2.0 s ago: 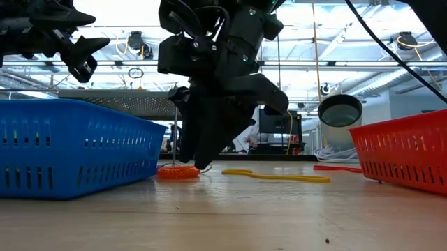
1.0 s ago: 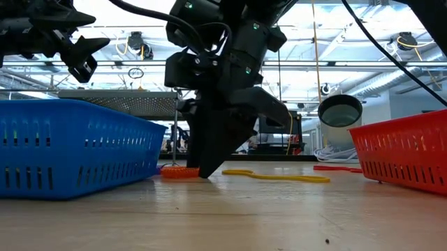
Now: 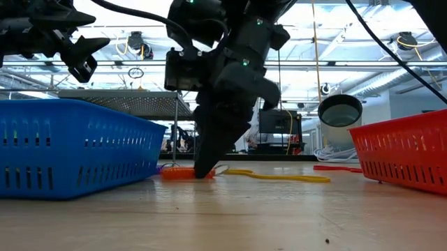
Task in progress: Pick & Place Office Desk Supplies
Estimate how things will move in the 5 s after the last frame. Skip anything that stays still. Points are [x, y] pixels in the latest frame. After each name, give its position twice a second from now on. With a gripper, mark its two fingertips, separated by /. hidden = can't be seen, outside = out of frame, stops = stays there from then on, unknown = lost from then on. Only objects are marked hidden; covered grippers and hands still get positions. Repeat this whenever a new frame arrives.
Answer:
orange coil keychain: [189, 173] [216, 133] [195, 13] hidden hidden hidden hidden hidden hidden hidden hidden
robot's right gripper: [202, 181]/[202, 181] [221, 134]/[221, 134] outside outside outside outside outside outside/[3, 103] outside [53, 59]/[63, 66] [158, 96]/[165, 99]

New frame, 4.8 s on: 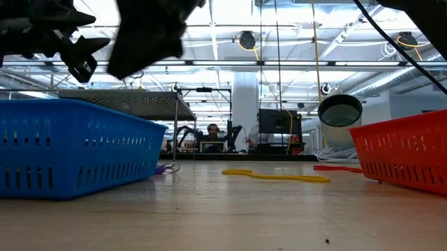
robot's right gripper: [117, 79]/[125, 83] [194, 77]/[197, 80] [262, 92]/[261, 95] [342, 123]/[336, 124] [333, 141]/[319, 134] [331, 157]/[315, 152] [334, 170]/[317, 165] [332, 172]/[316, 167] [338, 175]/[321, 170] [338, 175]/[322, 173] [334, 175]/[323, 174]

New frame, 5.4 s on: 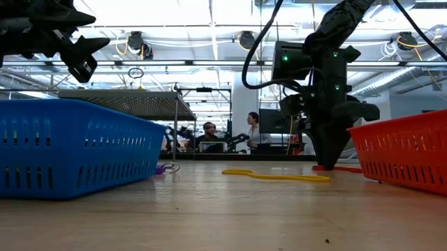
red lanyard: [336, 168] [332, 127] [329, 85] [325, 44] [398, 26] [441, 15] hidden hidden hidden hidden hidden
robot's right gripper: [326, 175]/[322, 174] [325, 175]/[324, 175] [319, 147]/[319, 147] [317, 41]/[317, 41] outside outside outside outside [397, 88]/[377, 95] [394, 122]/[379, 125] [388, 144]/[380, 143]

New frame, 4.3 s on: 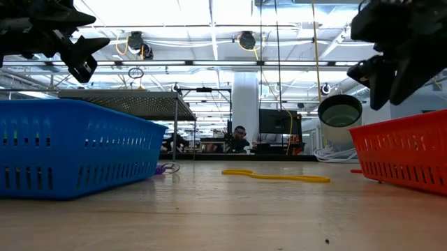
red lanyard: [377, 172] [377, 172] [377, 172] [377, 172] [377, 172] [377, 172] [377, 172] [377, 172] [376, 171] [375, 170] [363, 149]
robot's right gripper: [389, 108]/[373, 113] [386, 135]/[377, 135] [397, 154]/[388, 154] [407, 165]/[398, 165] [409, 167]/[400, 167] [412, 175]/[404, 173] [410, 177]/[402, 175] [423, 190]/[414, 187] [417, 189]/[410, 186] [412, 188]/[412, 188] [382, 152]/[382, 152]

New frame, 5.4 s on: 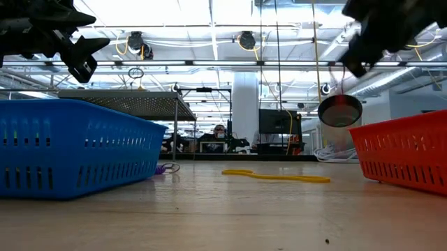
red lanyard: [342, 87] [413, 59] hidden hidden hidden hidden hidden hidden hidden hidden hidden
robot's right gripper: [338, 64]/[337, 64] outside outside outside outside [406, 6]/[387, 18] [313, 32]/[306, 42] [257, 43]/[256, 54] [229, 118]/[236, 123] [250, 153]/[258, 154] [255, 154]/[261, 153]

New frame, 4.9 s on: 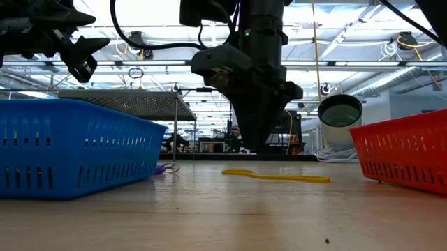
yellow lanyard: [276, 176] [276, 176] [276, 176] [276, 176] [276, 176] [276, 176] [276, 176] [276, 176] [276, 176] [276, 176] [269, 165]
robot's right gripper: [255, 154]/[262, 153] [269, 155]/[272, 154] [283, 154]/[279, 152] [279, 146]/[278, 145] [286, 167]/[285, 165] [280, 169]/[280, 167] [278, 177]/[278, 175] [283, 187]/[282, 184] [286, 189]/[285, 187] [284, 190]/[284, 188] [280, 183]/[280, 183]

